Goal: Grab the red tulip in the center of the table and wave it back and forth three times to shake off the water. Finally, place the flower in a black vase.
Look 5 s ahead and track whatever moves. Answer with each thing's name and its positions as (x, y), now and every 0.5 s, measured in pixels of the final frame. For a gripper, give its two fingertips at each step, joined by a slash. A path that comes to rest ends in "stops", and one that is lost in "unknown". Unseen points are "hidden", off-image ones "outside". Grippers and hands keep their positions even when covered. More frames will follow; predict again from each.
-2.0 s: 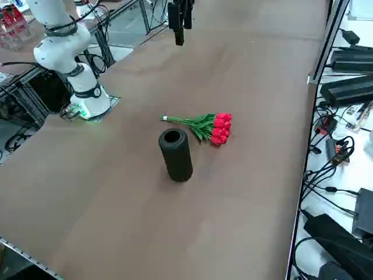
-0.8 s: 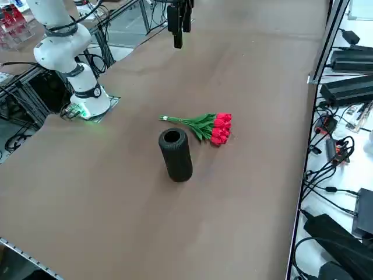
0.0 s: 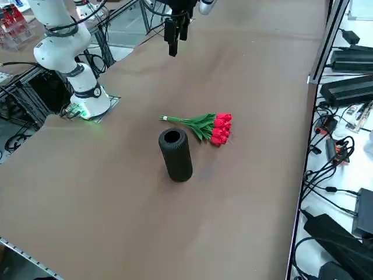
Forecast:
gripper: (172, 55)/(183, 40) (172, 55)/(184, 41) (177, 57)/(189, 43) (169, 64)/(180, 51) (169, 90)/(179, 77) (178, 112)/(186, 99) (180, 121)/(189, 108) (179, 126)/(188, 112) (178, 127)/(187, 115) (180, 126)/(185, 118) (181, 124)/(185, 119)

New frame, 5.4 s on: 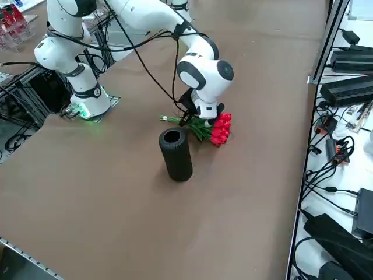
red tulip bouquet: (206, 127) (208, 126) (211, 125) (219, 112) (235, 71) (237, 50) (240, 30) (244, 18) (249, 10) (254, 1) (245, 29)
gripper: (181, 125)/(185, 120) (182, 124)/(184, 122) (184, 123)/(185, 122) (196, 109)/(197, 108) (210, 68)/(211, 66) (209, 54)/(210, 53) (215, 63)/(217, 61) (222, 55)/(224, 53) (238, 25)/(239, 24) (237, 32)/(238, 31) (215, 67)/(217, 66)

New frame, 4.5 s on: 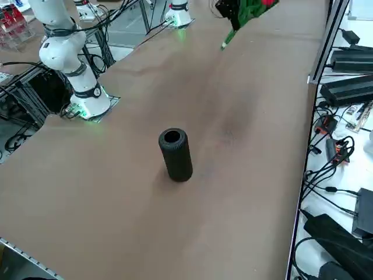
red tulip bouquet: (254, 1) (245, 29) (248, 21) (250, 12) (252, 6) (249, 6) (246, 7) (243, 8) (239, 13) (235, 19) (212, 38)
gripper: (237, 32)/(238, 31) (215, 67)/(217, 66) (222, 53)/(224, 51) (235, 20)/(235, 19) (228, 46)/(230, 45) (216, 63)/(217, 62) (232, 29)/(233, 27) (232, 22)/(234, 21) (222, 52)/(223, 51) (207, 53)/(209, 52) (179, 57)/(182, 56)

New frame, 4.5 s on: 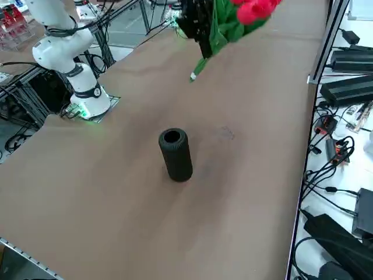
red tulip bouquet: (235, 19) (212, 38) (189, 57) (171, 72) (169, 76) (176, 97) (183, 118) (182, 122) (178, 121) (174, 119) (173, 119)
gripper: (207, 53)/(209, 52) (179, 57)/(182, 56) (171, 104)/(173, 102) (172, 112)/(174, 111) (171, 115)/(173, 114) (174, 126)/(176, 125) (168, 134)/(185, 122) (161, 123)/(185, 106) (141, 90)/(165, 78) (142, 54)/(163, 45) (182, 48)/(194, 39)

